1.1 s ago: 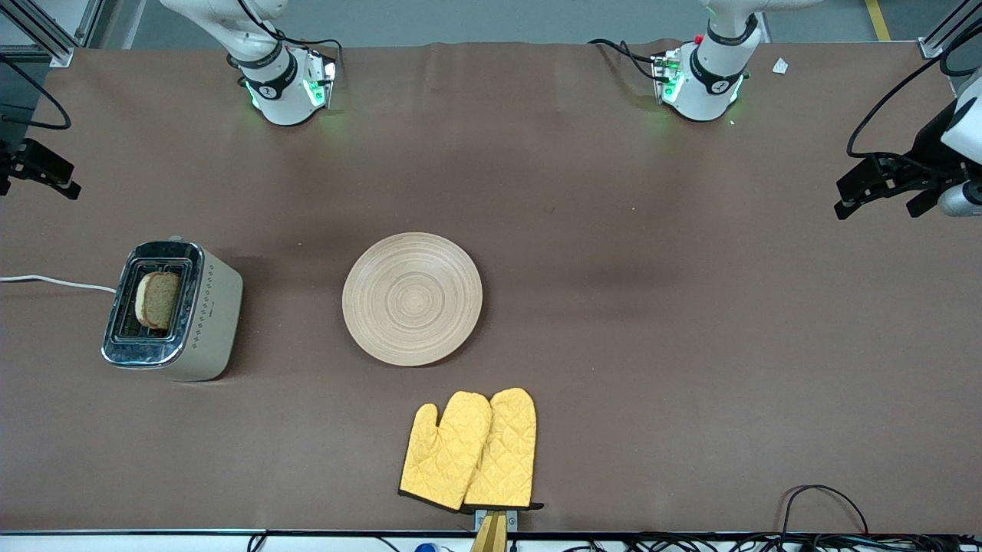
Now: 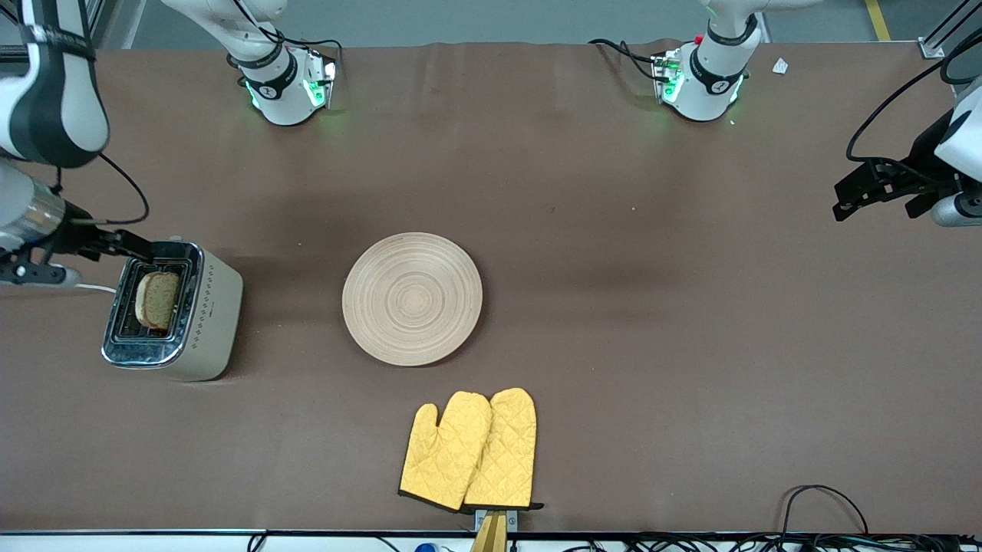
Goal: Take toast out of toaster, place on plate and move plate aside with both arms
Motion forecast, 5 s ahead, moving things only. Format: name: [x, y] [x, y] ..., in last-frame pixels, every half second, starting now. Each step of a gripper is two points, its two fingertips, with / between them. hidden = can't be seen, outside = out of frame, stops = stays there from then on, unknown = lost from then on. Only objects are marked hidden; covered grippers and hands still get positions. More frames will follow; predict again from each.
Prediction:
slice of toast: [160, 302] [160, 302] [155, 298] [168, 284] [291, 288] [410, 278] [415, 288] [387, 302] [383, 303] [381, 305] [400, 317]
round wooden plate: [411, 299] [411, 299] [411, 299] [411, 299] [411, 299] [411, 299] [411, 299] [411, 299] [411, 299] [410, 300] [431, 312]
robot's left gripper: [839, 215]/[906, 212] [839, 214]/[906, 212] [839, 214]/[906, 212] [839, 214]/[906, 212] [838, 214]/[905, 212] [804, 220]/[864, 224] [679, 269]/[711, 269] [513, 302]/[542, 299] [452, 300]/[478, 299] [456, 304]/[466, 305] [464, 314]/[467, 315]
robot's right gripper: [100, 258]/[150, 261] [126, 295]/[172, 297] [145, 305]/[157, 306] [133, 278]/[137, 279] [273, 293]/[275, 294] [388, 279]/[390, 278] [399, 290]/[401, 290] [343, 311]/[359, 311] [268, 303]/[307, 300] [128, 255]/[183, 251] [8, 233]/[74, 236]

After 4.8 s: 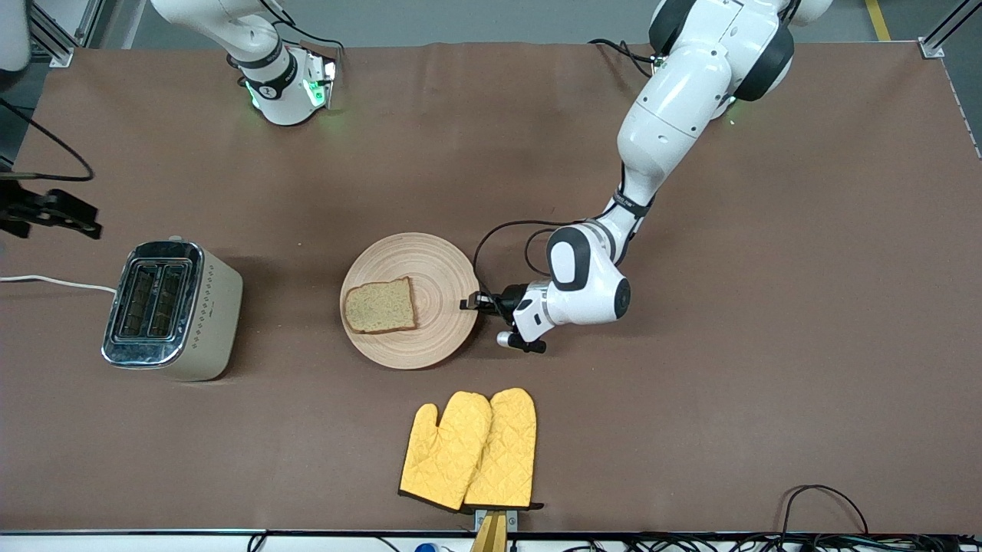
slice of toast: [379, 307] [428, 329] [580, 323] [677, 319] stops
round wooden plate: [408, 301] [462, 325] [615, 319] [710, 315] stops
robot's left gripper: [459, 305]/[463, 306] [521, 337]/[524, 338] [715, 338]/[716, 339] [769, 328]/[769, 330] [771, 329]/[771, 334] [811, 348]/[836, 372] [792, 301]/[856, 319] [876, 223]/[948, 227] [831, 203]/[897, 204] [818, 189]/[882, 191] [821, 196]/[888, 199]
robot's right gripper: [33, 233]/[99, 234] [3, 228]/[67, 229] outside/[57, 212] [9, 209]/[73, 206] [12, 201]/[80, 195] [17, 196]/[84, 190] [20, 191]/[86, 185] [26, 189]/[91, 183] [15, 166]/[83, 160] [18, 169]/[85, 162] [19, 194]/[86, 187]

